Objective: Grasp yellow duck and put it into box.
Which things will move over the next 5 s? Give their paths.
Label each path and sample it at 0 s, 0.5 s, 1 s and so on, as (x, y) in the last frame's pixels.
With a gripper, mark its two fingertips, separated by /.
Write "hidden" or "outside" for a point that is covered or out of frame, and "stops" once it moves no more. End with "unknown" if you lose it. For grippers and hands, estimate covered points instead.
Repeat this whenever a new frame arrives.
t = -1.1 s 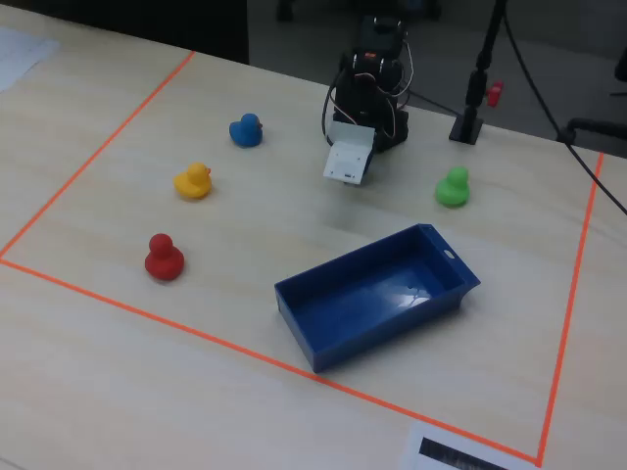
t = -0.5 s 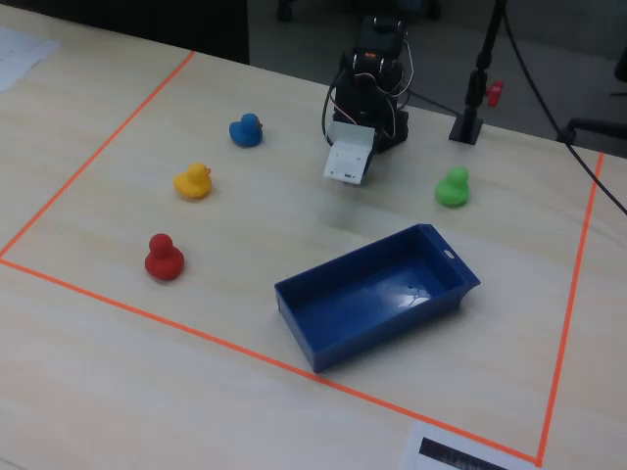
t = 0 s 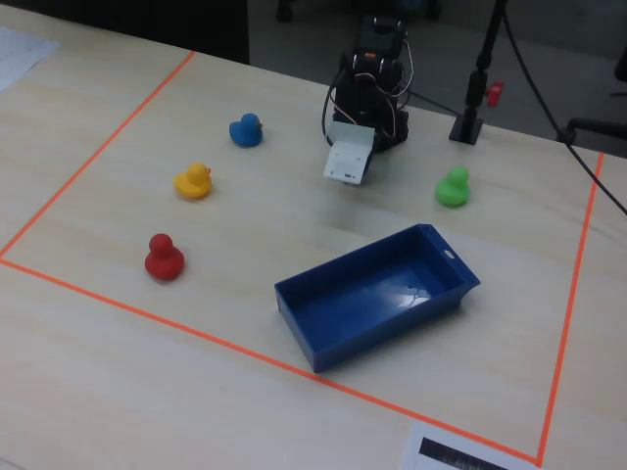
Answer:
yellow rubber duck: (193, 182) (193, 182) (193, 182) (193, 182) (193, 182) (193, 182) (193, 182) (194, 182) (190, 177) (236, 171) (331, 192)
gripper: (348, 185)/(348, 185) (348, 185)/(348, 185) (348, 185)/(348, 185) (344, 184)/(344, 184) (296, 181)/(296, 181) (191, 144)/(191, 145) (196, 158)/(198, 170) (177, 177)/(179, 190) (172, 179)/(172, 181) (189, 172)/(190, 173) (343, 184)/(346, 185)

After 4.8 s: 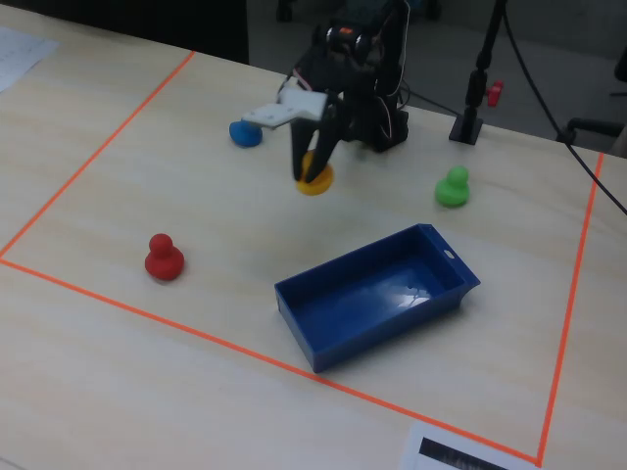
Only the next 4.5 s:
yellow rubber duck: (315, 174) (355, 220) (396, 265) (383, 274) (377, 278) stops
gripper: (293, 185)/(295, 185) (386, 201)/(389, 201) (385, 283)/(388, 283) (336, 289)/(365, 295) (303, 190)/(303, 190) (349, 190)/(349, 190) stops

